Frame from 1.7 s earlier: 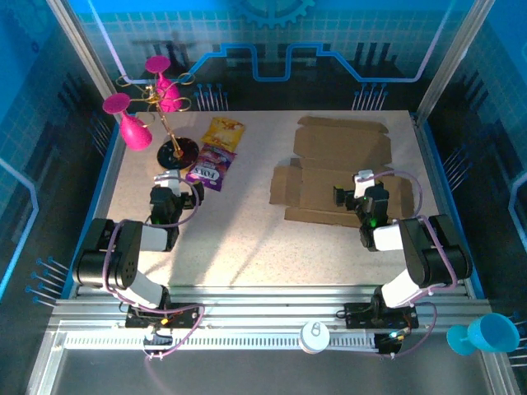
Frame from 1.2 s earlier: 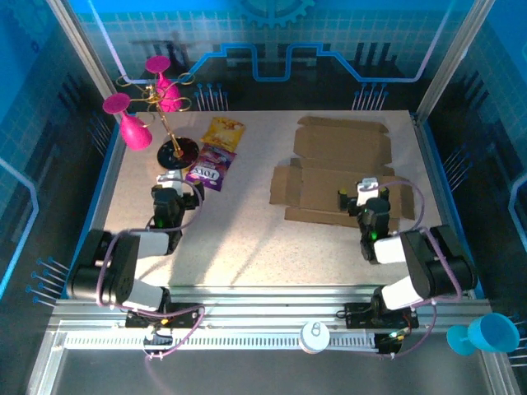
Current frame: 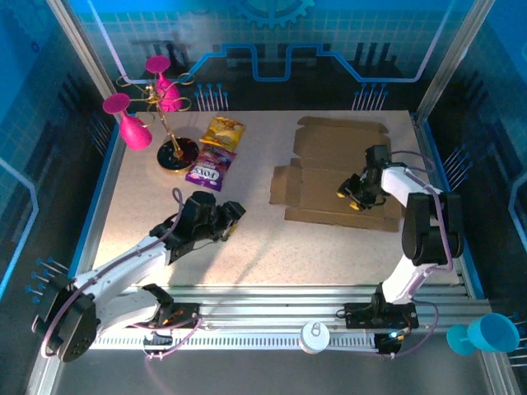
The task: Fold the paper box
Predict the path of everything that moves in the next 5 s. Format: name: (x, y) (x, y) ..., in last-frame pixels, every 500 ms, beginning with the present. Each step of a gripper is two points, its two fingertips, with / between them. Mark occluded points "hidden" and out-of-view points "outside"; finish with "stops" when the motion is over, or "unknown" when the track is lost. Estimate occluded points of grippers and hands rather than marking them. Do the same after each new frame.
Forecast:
brown cardboard box: (342, 174) (321, 184) (313, 188) (314, 189) (315, 191) (315, 191) (315, 190) (315, 190) (315, 189) (313, 171) (315, 165)
robot's left gripper: (237, 224)/(244, 212) (257, 224)/(262, 212) (263, 230)/(268, 219) (273, 230)/(278, 219) (268, 220)/(274, 209) (241, 194)/(247, 183) (242, 198)/(248, 188) (240, 200)/(246, 189) (246, 192)/(246, 192) (247, 174)/(247, 173) (252, 171)/(252, 170)
robot's right gripper: (340, 196)/(350, 204) (301, 206)/(309, 215) (298, 179)/(308, 188) (299, 200)/(310, 207) (300, 202)/(311, 209) (300, 203)/(312, 209) (299, 201)/(310, 208) (299, 201)/(310, 207) (298, 200)/(311, 206) (310, 176)/(324, 189) (305, 200)/(311, 218)

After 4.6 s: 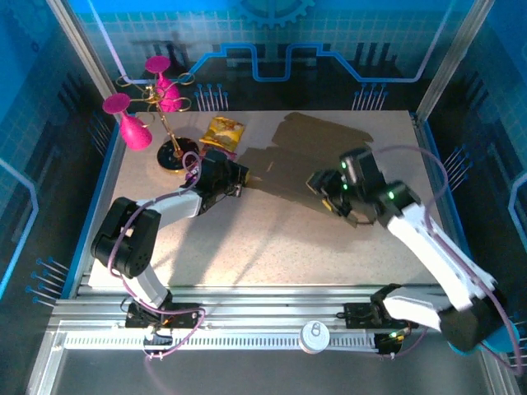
brown cardboard box: (313, 167) (315, 165) (315, 159) (315, 161) (312, 156) (330, 145) (326, 156) (317, 173) (312, 179) stops
robot's left gripper: (248, 172)/(248, 172) (253, 171)/(253, 170) (253, 167)/(253, 166) (254, 169)/(254, 168) (252, 172)/(252, 171) (237, 173)/(239, 153) (209, 154)/(215, 137) (214, 151)/(217, 142) (254, 139)/(259, 127) (261, 145)/(269, 133) (267, 143)/(276, 130)
robot's right gripper: (312, 185)/(324, 199) (304, 194)/(308, 212) (305, 184)/(306, 200) (308, 187)/(308, 201) (312, 184)/(312, 184) (332, 141)/(332, 142) (348, 122)/(348, 123) (316, 138)/(316, 138) stops

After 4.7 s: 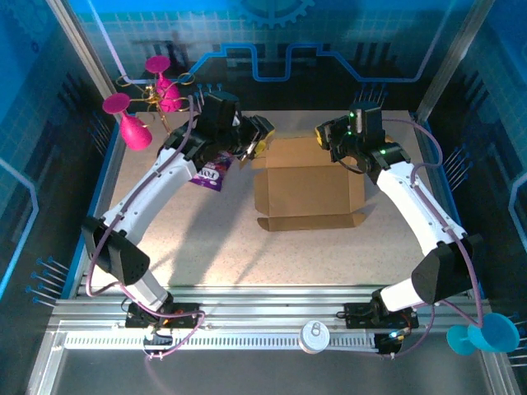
brown cardboard box: (311, 179) (310, 179) (309, 179) (305, 184) (302, 192) (301, 191) (303, 185) (306, 178) stops
robot's left gripper: (265, 144)/(273, 132) (268, 144)/(277, 131) (273, 142)/(279, 133) (275, 145)/(275, 144) (270, 148)/(270, 148) (266, 147)/(266, 147) (239, 146)/(244, 129) (217, 174)/(219, 168) (237, 177)/(238, 167) (251, 174)/(252, 163) (253, 184)/(254, 172)
robot's right gripper: (318, 132)/(318, 132) (317, 134)/(317, 135) (317, 134)/(317, 134) (316, 134)/(316, 144) (309, 142)/(308, 150) (307, 141)/(306, 145) (311, 139)/(311, 139) (322, 132)/(322, 132) (326, 129)/(326, 129) stops

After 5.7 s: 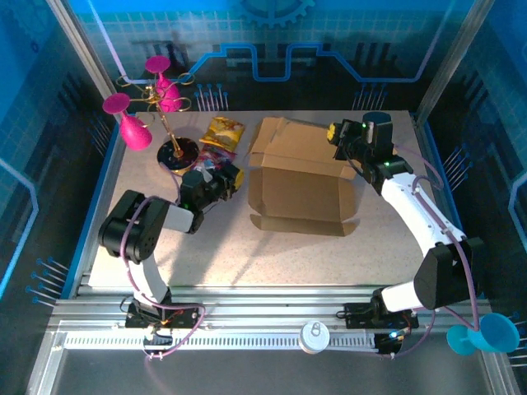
robot's left gripper: (243, 173)/(242, 169) (243, 169)/(245, 167) (251, 162)/(251, 160) (258, 164)/(259, 160) (261, 174)/(266, 171) (250, 186)/(258, 181) (223, 191)/(231, 184) (221, 184)/(229, 177) (224, 164)/(233, 160) (229, 162)/(237, 158) (228, 153)/(236, 151)
robot's right gripper: (331, 129)/(330, 129) (331, 128)/(330, 128) (330, 127)/(330, 128) (329, 125)/(329, 126) (329, 124)/(329, 124) (326, 126)/(326, 126) (310, 135)/(310, 135) (307, 144)/(307, 144) (306, 141)/(306, 142) (300, 133)/(301, 133) (298, 128)/(298, 128)

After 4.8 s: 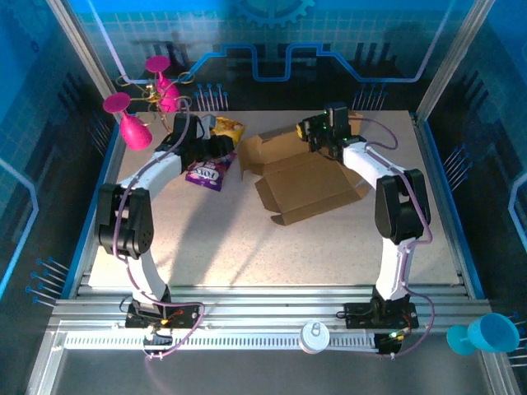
brown cardboard box: (305, 169) (305, 170) (313, 177) (331, 197) (336, 212) (332, 207) (336, 209) (336, 203) (334, 195) stops
robot's left gripper: (225, 149)/(233, 146) (234, 159)/(241, 158) (239, 168)/(247, 167) (235, 172)/(244, 170) (237, 177)/(246, 176) (238, 184)/(247, 182) (246, 188)/(255, 187) (258, 185)/(266, 187) (268, 187)/(275, 190) (271, 186)/(280, 190) (277, 182)/(285, 187)
robot's right gripper: (298, 129)/(298, 129) (297, 127)/(297, 127) (311, 143)/(311, 143) (331, 157)/(331, 158) (325, 161)/(325, 161) (323, 155)/(323, 156) (325, 160)/(325, 160) (321, 149)/(321, 150) (318, 149)/(318, 149) stops

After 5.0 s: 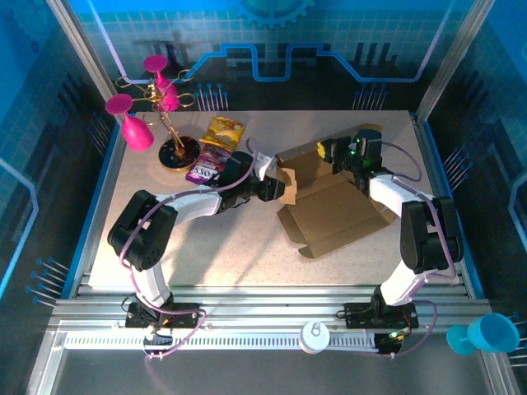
brown cardboard box: (334, 192) (332, 190) (329, 188) (328, 187) (327, 185) (325, 184) (325, 183) (325, 182) (324, 181) (318, 180) (314, 177)
robot's left gripper: (277, 182)/(285, 187) (275, 180)/(284, 184) (273, 178)/(283, 181) (273, 174)/(282, 176) (270, 168)/(282, 171) (273, 165)/(276, 165) (273, 162)/(274, 163) (272, 161)/(277, 161) (271, 161)/(273, 161) (264, 159)/(265, 159) (261, 153)/(262, 153)
robot's right gripper: (318, 145)/(318, 145) (316, 147)/(316, 147) (316, 150)/(316, 150) (316, 149)/(316, 150) (316, 149)/(316, 149) (316, 147)/(316, 147) (317, 145)/(317, 146) (316, 145)/(316, 145) (315, 145)/(315, 145) (343, 116)/(342, 133) (376, 111)/(379, 124)

